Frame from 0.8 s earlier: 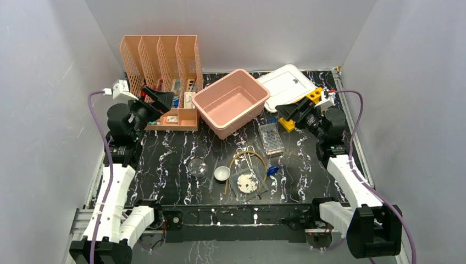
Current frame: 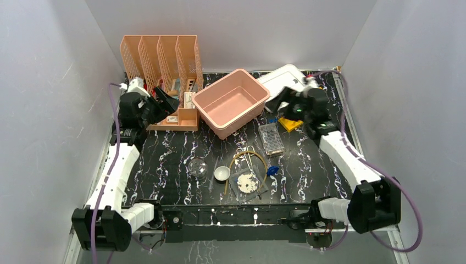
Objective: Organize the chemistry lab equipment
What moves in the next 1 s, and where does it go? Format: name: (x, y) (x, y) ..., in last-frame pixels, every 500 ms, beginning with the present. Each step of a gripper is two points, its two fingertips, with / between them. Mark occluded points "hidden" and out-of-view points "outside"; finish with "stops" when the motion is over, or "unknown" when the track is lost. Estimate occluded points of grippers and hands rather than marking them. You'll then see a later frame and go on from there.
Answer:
robot's left gripper: (166, 109)/(179, 101) (190, 99)/(199, 95) (187, 85)/(208, 90)
robot's right gripper: (265, 104)/(279, 109) (258, 120)/(258, 120) (252, 123)/(266, 122)

